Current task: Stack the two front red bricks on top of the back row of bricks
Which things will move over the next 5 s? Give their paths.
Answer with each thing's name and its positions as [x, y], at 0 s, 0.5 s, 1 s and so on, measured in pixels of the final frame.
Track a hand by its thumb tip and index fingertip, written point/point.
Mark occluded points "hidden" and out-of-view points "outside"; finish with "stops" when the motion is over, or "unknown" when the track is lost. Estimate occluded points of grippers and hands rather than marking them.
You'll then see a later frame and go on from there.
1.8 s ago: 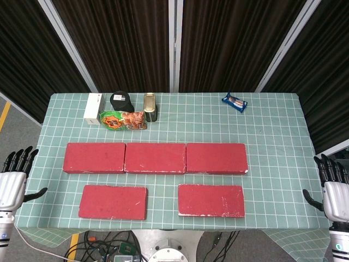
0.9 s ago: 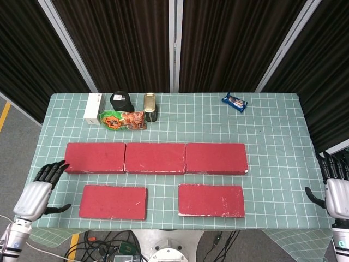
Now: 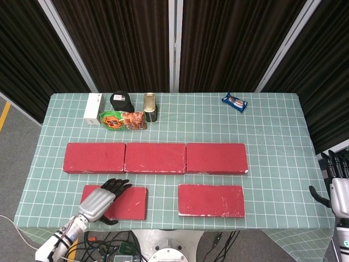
red brick: [113, 202] [113, 201] [112, 201] [112, 200] [112, 186] [114, 165] [119, 155] stops
left robot hand: [117, 222]/[131, 185] [120, 220]/[133, 184] [121, 219]/[134, 183] [121, 219]/[134, 183] [121, 205]/[134, 168] [123, 183]/[135, 146] [127, 171]/[139, 137] stops
right robot hand: [311, 186]/[322, 153] [312, 186]/[323, 154] [312, 186]/[324, 154] [312, 186]/[325, 154] [314, 185]/[328, 153] [317, 184]/[333, 151] [320, 184]/[337, 151] [320, 184]/[337, 151] [319, 184]/[335, 152] stops

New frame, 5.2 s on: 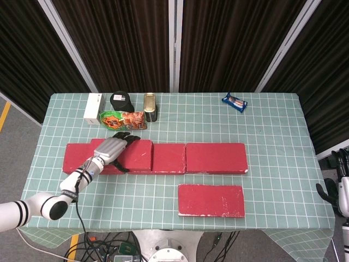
red brick with chipped paint: [211, 201] [211, 201] [211, 201] [211, 201] [211, 201] [211, 201] [211, 201] [211, 201] [211, 200] [210, 199] [209, 189]
left robot hand: [129, 171]/[140, 138] [129, 171]/[140, 137] [128, 171]/[140, 137] [120, 170]/[131, 133] [63, 181]/[59, 141] [49, 196]/[39, 156] [45, 199]/[34, 159] [42, 201]/[32, 161] [43, 201]/[32, 161] [45, 201]/[35, 160] [46, 201]/[35, 160]
right robot hand: [317, 184]/[333, 152] [317, 184]/[333, 152] [318, 185]/[333, 152] [317, 185]/[330, 151] [277, 205]/[276, 164] [243, 219]/[228, 181] [226, 221]/[213, 184] [220, 220]/[207, 184] [217, 218]/[205, 182] [218, 216]/[206, 180] [217, 206]/[206, 168]

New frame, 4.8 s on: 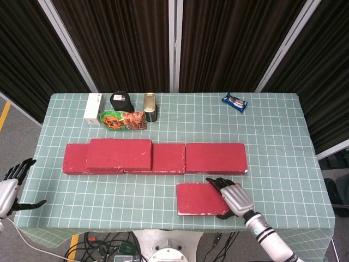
red brick with chipped paint: [209, 199] [209, 173] [206, 152] [196, 152] [190, 154] [187, 155] [185, 156] [184, 156] stops
right robot hand: [217, 216]/[206, 179] [217, 190]/[205, 152] [214, 168]/[202, 131] [204, 167]/[192, 131] [198, 169]/[186, 133] [195, 171]/[184, 135] [192, 171]/[182, 135] [191, 171]/[181, 136] [190, 170]/[180, 135] stops

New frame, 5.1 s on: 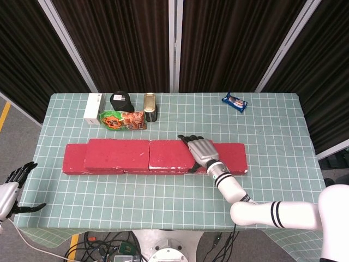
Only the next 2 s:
right robot hand: [188, 171]/[178, 136] [188, 171]/[178, 136] [189, 172]/[177, 137] [194, 170]/[183, 133] [228, 170]/[223, 130]

